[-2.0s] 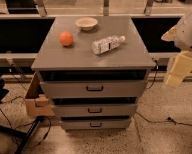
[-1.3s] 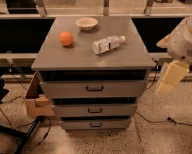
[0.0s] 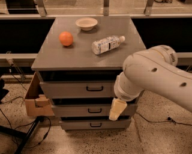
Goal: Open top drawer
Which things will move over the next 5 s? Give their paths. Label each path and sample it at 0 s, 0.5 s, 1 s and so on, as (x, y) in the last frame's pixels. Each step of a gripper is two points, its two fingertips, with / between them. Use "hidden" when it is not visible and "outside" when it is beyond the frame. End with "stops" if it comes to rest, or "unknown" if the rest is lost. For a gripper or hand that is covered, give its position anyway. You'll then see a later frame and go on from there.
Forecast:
grey top drawer with black handle: (94, 67) (94, 67) (94, 67) (94, 67) (94, 68) (94, 70) (94, 72) (94, 74) stops
robot gripper: (112, 119)/(112, 113) (108, 117)/(108, 111) (105, 113)/(105, 107) (106, 110)/(106, 104) (107, 108)/(107, 103) (108, 106)/(108, 102) (109, 105)/(109, 102) (110, 106)/(110, 103) (110, 106)/(110, 103) (109, 111)/(109, 104) (109, 113)/(109, 104)

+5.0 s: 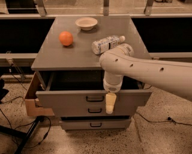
grey top drawer with black handle: (94, 74) (94, 76) (94, 80) (94, 88) (94, 88) (94, 87) (94, 88) (94, 89) (94, 89) (94, 94) (95, 100)
robot gripper: (109, 113)/(109, 104) (109, 118)/(109, 110) (112, 122)/(111, 115) (113, 124)/(112, 119) (113, 124)/(112, 119) (112, 123)/(112, 119) (112, 124)/(112, 119) (112, 129)/(111, 118) (114, 135)/(114, 123) (116, 137)/(116, 130) (118, 139)/(118, 136)

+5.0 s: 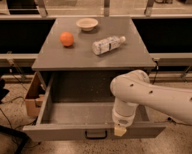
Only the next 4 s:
grey top drawer with black handle: (95, 100) (94, 105) (94, 107) (94, 109) (94, 110) (94, 111) (95, 113) stops
robot gripper: (118, 139)/(118, 136) (120, 145)/(119, 142) (121, 149)/(120, 145) (122, 151)/(121, 148) (122, 152)/(121, 149) (122, 153)/(121, 149) (123, 153)/(121, 148) (125, 153)/(123, 146) (132, 153)/(129, 149)

